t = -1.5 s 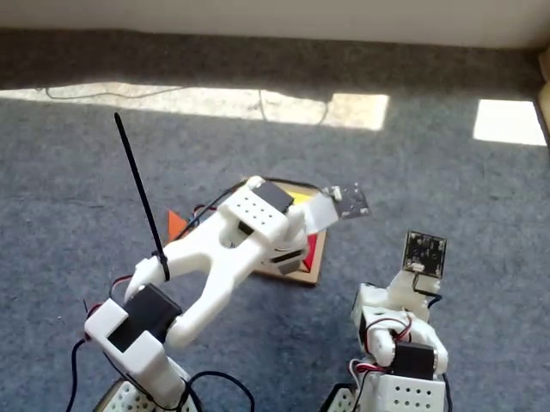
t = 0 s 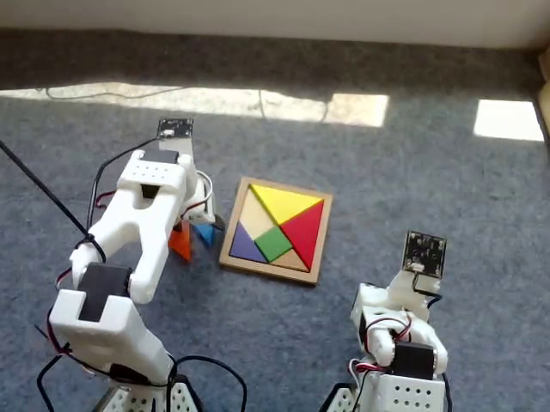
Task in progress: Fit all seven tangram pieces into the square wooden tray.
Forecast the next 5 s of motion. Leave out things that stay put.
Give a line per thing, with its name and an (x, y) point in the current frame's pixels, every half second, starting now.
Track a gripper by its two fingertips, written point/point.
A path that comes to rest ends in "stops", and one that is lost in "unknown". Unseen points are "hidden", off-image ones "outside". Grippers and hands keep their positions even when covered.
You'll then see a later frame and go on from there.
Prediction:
small blue triangle: (205, 232) (203, 226) (201, 221) (200, 216) (199, 212) (198, 211) (198, 211) (195, 211) (211, 214) (243, 219) (261, 221)
left gripper: (182, 227)/(224, 230) (184, 225)/(218, 228) (186, 223)/(212, 225) (185, 218)/(212, 220) (182, 209)/(219, 209) (181, 208)/(218, 208) (185, 210)/(215, 211) (184, 209)/(210, 212) (202, 210)/(228, 215) (235, 212)/(262, 220) (240, 217)/(270, 226)

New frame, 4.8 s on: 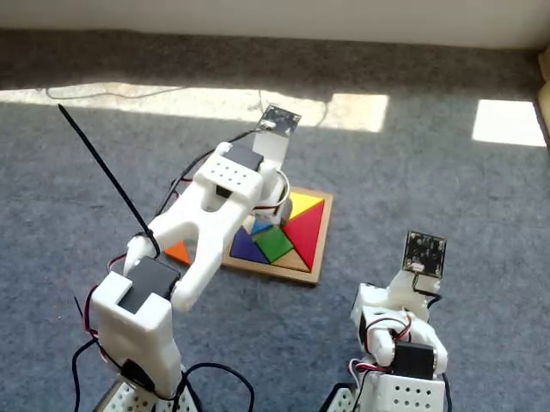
orange parallelogram: (174, 242) (174, 242) (174, 242) (174, 242) (175, 242) (184, 226) (194, 216) (205, 218) (234, 205) (245, 208) (250, 212)
left gripper: (255, 214)/(283, 223) (216, 223)/(251, 230) (177, 232)/(220, 236) (147, 241)/(194, 243) (156, 240)/(191, 243) (171, 221)/(199, 226) (182, 211)/(209, 217) (194, 212)/(220, 219) (224, 200)/(248, 210) (235, 205)/(259, 214) (240, 209)/(263, 218)

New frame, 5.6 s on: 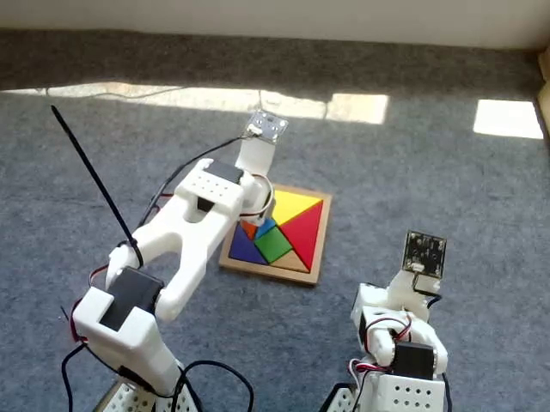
left gripper: (240, 209)/(264, 218) (238, 209)/(268, 219) (223, 210)/(256, 219) (205, 211)/(239, 219) (191, 211)/(221, 217) (182, 209)/(201, 213) (176, 202)/(188, 203) (173, 191)/(180, 188) (168, 184)/(175, 181) (174, 201)/(182, 198) (173, 241)/(181, 241)

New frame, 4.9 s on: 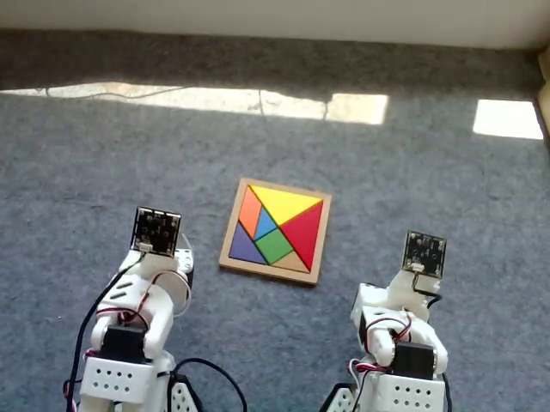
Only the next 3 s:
left gripper: (174, 233)/(182, 233) (168, 270)/(176, 270) (168, 275)/(176, 276) stops

